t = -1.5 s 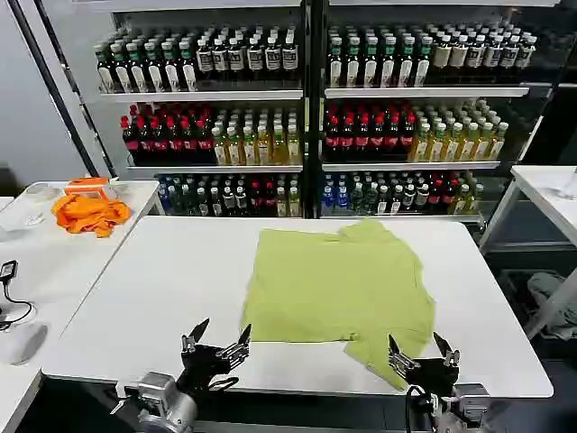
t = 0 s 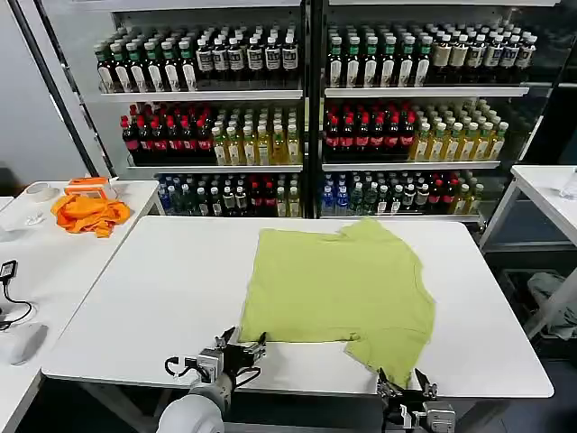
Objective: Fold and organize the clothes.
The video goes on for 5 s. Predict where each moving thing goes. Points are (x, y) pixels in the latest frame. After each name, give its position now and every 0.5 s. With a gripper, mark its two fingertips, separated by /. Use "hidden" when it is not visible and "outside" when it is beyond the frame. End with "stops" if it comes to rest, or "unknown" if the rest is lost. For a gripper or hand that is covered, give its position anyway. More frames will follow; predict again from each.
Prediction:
robot's left gripper: (251, 335)/(252, 335) (251, 338)/(252, 338) (247, 334)/(247, 334) (234, 329)/(234, 329) (236, 315)/(237, 315) (241, 308)/(242, 308) (225, 303)/(255, 308) (226, 313)/(255, 317) (242, 317)/(243, 317) (244, 322)/(245, 322) (241, 339)/(241, 339)
robot's right gripper: (392, 370)/(392, 370) (391, 374)/(391, 374) (403, 360)/(403, 360) (419, 335)/(419, 335) (402, 299)/(402, 299) (391, 289)/(391, 289) (374, 293)/(405, 288) (399, 307)/(431, 304) (418, 322)/(418, 322) (421, 327)/(421, 327) (428, 347)/(433, 347)

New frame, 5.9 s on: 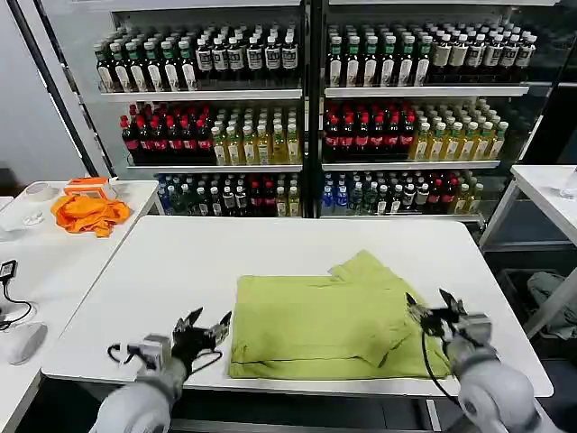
lime green T-shirt: (338, 323) (338, 323) (338, 323) (338, 323) (338, 323) (337, 320) (336, 317) (339, 321) (341, 329) (340, 334) (340, 336)
robot's left gripper: (204, 304)/(235, 308) (220, 275)/(247, 277) (248, 280)/(249, 280) (249, 282)/(250, 282) (251, 283)/(252, 283) (245, 279)/(246, 279) (243, 273)/(243, 273) (252, 289)/(253, 289) (253, 307)/(254, 307) (252, 311)/(257, 312) (237, 306)/(266, 310)
robot's right gripper: (389, 277)/(419, 273) (357, 252)/(383, 248) (365, 254)/(371, 253) (366, 258)/(366, 258) (366, 253)/(366, 253) (372, 246)/(372, 246) (382, 243)/(382, 243) (396, 258)/(396, 258) (414, 283)/(414, 283) (403, 298)/(423, 297) (400, 301)/(432, 299)

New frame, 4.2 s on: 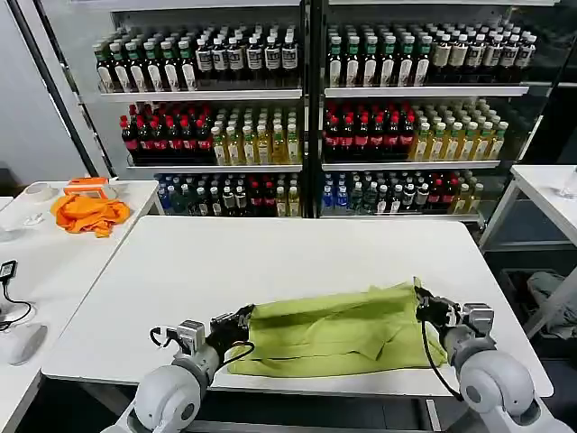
lime green T-shirt: (341, 333) (340, 335) (340, 336) (340, 336) (340, 336) (340, 336) (337, 335) (317, 334) (287, 333) (284, 333) (281, 333)
robot's left gripper: (253, 310)/(254, 310) (239, 307)/(268, 312) (232, 307)/(261, 310) (233, 321)/(262, 320) (249, 329)/(249, 329) (250, 328)/(250, 328) (245, 318)/(245, 318) (222, 313)/(223, 313) (184, 317)/(202, 315) (180, 317)/(210, 315) (197, 320)/(208, 320)
robot's right gripper: (414, 293)/(414, 293) (396, 301)/(427, 300) (404, 302)/(437, 300) (410, 310)/(444, 308) (412, 313)/(447, 311) (413, 313)/(449, 312) stops

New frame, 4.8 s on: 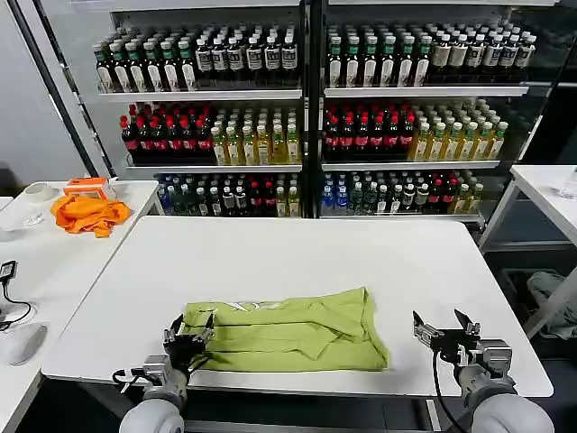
lime green T-shirt: (284, 333) (276, 333) (268, 333) (260, 334) (219, 326) (247, 325) (258, 325) (260, 326) stops
robot's left gripper: (186, 318)/(216, 317) (203, 325)/(203, 325) (200, 327)/(200, 327) (177, 321)/(178, 321) (140, 288)/(140, 288) (213, 279)/(214, 279) (267, 292)/(274, 290) (274, 304)/(299, 301) (231, 304)/(257, 300) (206, 320)/(232, 314) (216, 326)/(240, 319)

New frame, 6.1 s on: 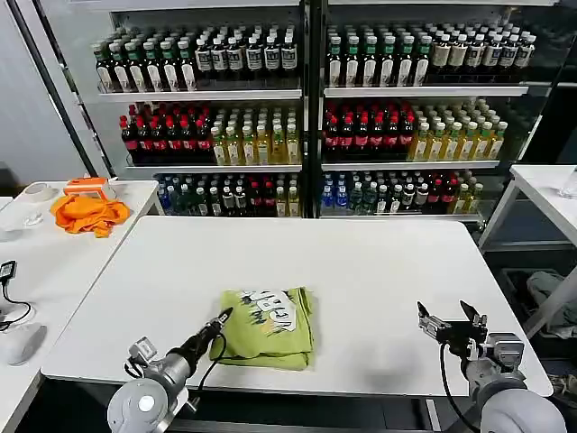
lime green T-shirt: (263, 328) (247, 324) (128, 296) (162, 298) (196, 301) (223, 303) (227, 304) (230, 305) (231, 305) (232, 304) (256, 301)
robot's left gripper: (233, 312)/(233, 312) (219, 306)/(219, 306) (116, 267)/(116, 266) (164, 289)/(165, 289) (233, 297)/(233, 297) (264, 284)/(290, 291) (222, 271)/(249, 269) (184, 281)/(212, 276) (177, 290)/(206, 284) (177, 292)/(206, 286) (184, 292)/(212, 286)
robot's right gripper: (418, 301)/(454, 299) (418, 299)/(454, 298) (413, 289)/(447, 288) (414, 287)/(448, 287) (419, 293)/(455, 293) (408, 292)/(443, 291) (327, 284)/(356, 283) (259, 301)/(286, 301) (258, 309)/(258, 309) (262, 307)/(262, 307) (284, 301)/(284, 301)

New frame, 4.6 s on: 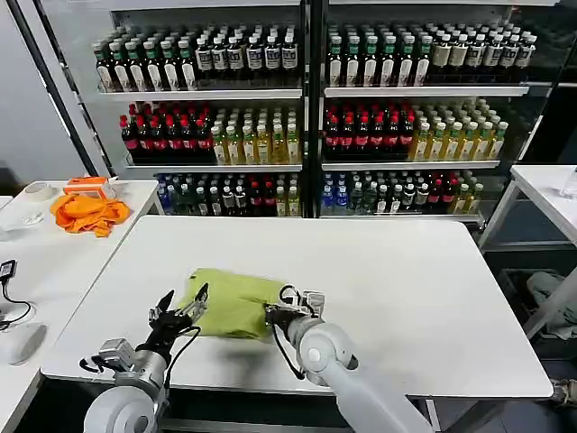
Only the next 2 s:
lime green T-shirt: (232, 304) (263, 300) (286, 297) (305, 295) (316, 293)
robot's left gripper: (178, 292)/(207, 286) (186, 292)/(214, 286) (196, 294)/(224, 288) (198, 293)/(226, 289) (201, 289)/(230, 286)
robot's right gripper: (264, 306)/(264, 306) (291, 299)/(291, 299) (331, 287)/(357, 285) (361, 274)/(390, 269) (382, 264)/(415, 260)

